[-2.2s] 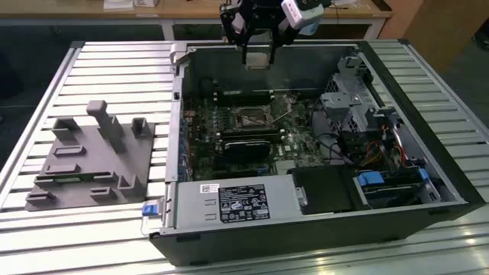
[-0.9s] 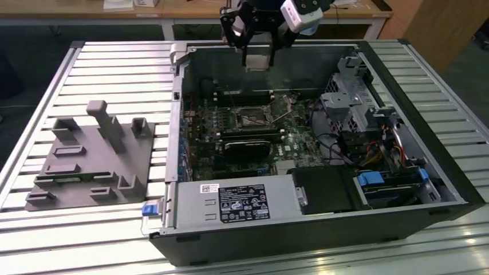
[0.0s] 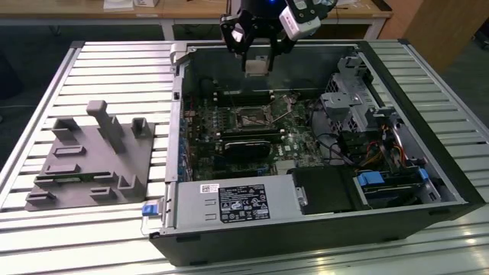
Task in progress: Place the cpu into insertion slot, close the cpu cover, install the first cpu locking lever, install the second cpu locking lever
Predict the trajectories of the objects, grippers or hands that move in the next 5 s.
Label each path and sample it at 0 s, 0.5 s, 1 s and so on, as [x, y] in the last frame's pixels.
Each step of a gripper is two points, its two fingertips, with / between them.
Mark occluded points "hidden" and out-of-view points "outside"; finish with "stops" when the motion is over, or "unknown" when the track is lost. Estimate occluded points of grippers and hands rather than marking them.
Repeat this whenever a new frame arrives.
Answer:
silver CPU chip: [257, 68] [257, 70] [257, 73] [256, 75] [256, 77] [255, 78] [255, 80] [255, 83] [254, 85] [254, 87] [254, 89]
gripper: [267, 76]/[245, 77] [267, 79]/[245, 79] [266, 81]/[245, 81] [266, 83]/[245, 84] [266, 85]/[245, 85] [266, 86]/[245, 87] [265, 88]/[245, 88] [265, 89]/[244, 90] [264, 91]/[244, 92] [264, 94]/[244, 94] [264, 96]/[244, 97]

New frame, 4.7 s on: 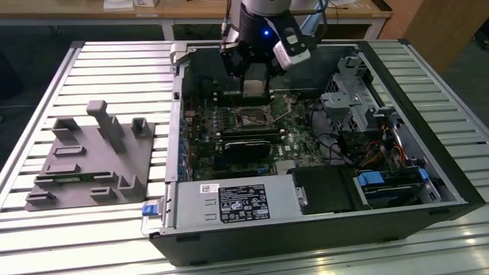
silver CPU chip: [254, 88] [254, 90] [254, 93] [253, 96] [253, 97] [252, 99] [253, 101] stops
gripper: [264, 95]/[244, 95] [263, 97]/[243, 97] [263, 99]/[243, 100] [263, 102]/[243, 102] [262, 103]/[243, 104] [261, 104]/[242, 105] [262, 106]/[243, 106] stops

